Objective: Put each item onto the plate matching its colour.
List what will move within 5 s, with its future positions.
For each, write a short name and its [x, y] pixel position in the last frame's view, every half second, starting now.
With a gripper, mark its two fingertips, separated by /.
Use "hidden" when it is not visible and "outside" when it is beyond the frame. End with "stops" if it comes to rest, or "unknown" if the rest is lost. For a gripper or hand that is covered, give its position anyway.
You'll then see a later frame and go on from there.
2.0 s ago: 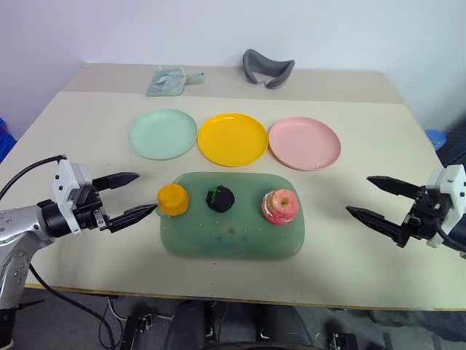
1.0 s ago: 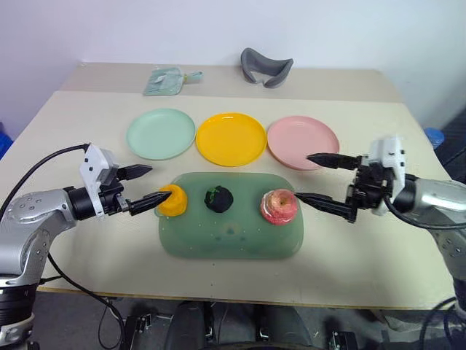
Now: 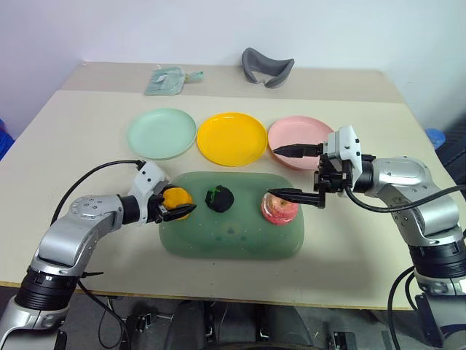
yellow round cake: [178, 203] [173, 150] [224, 128] [224, 132] stops
black and green fruit: [220, 198] [220, 198] [220, 198] [220, 198] [220, 198] [220, 198] [209, 161] [151, 112] [154, 119] [157, 125] [154, 131]
left gripper: [178, 187]/[197, 206] [173, 141]/[193, 150] [221, 119]/[237, 122] [219, 120]/[239, 123] [216, 155]/[233, 178] [221, 184]/[232, 213] [205, 153]/[221, 168] [144, 109]/[163, 117] [158, 119]/[179, 127] [175, 129]/[199, 137] [201, 156]/[221, 177]
right gripper: [273, 151]/[267, 190] [275, 146]/[267, 184] [283, 118]/[264, 151] [287, 119]/[265, 147] [309, 174]/[291, 204] [328, 185]/[307, 214] [329, 184]/[308, 213] [318, 166]/[297, 195] [304, 155]/[283, 186] [292, 148]/[271, 181] [284, 159]/[266, 190]

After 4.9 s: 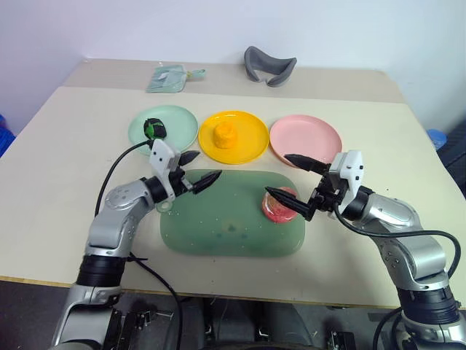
pink apple: [280, 206] [280, 206] [279, 207] [277, 207] [277, 207] [276, 203] [277, 200] [279, 198] [296, 134] [299, 123] [297, 130]
left gripper: [200, 152]/[222, 171] [203, 170]/[217, 199] [205, 181]/[214, 216] [207, 183]/[215, 218] [206, 185]/[214, 219] [205, 186]/[214, 219] [205, 187]/[213, 221] [205, 186]/[214, 220] [205, 182]/[217, 214] [194, 176]/[210, 206] [181, 170]/[201, 198]
right gripper: [284, 155]/[265, 187] [286, 173]/[268, 202] [289, 191]/[270, 219] [286, 190]/[268, 218] [286, 191]/[267, 222] [285, 190]/[265, 218] [286, 187]/[266, 214] [288, 187]/[268, 211] [305, 123]/[283, 146] [320, 121]/[295, 143] [332, 139]/[306, 160]

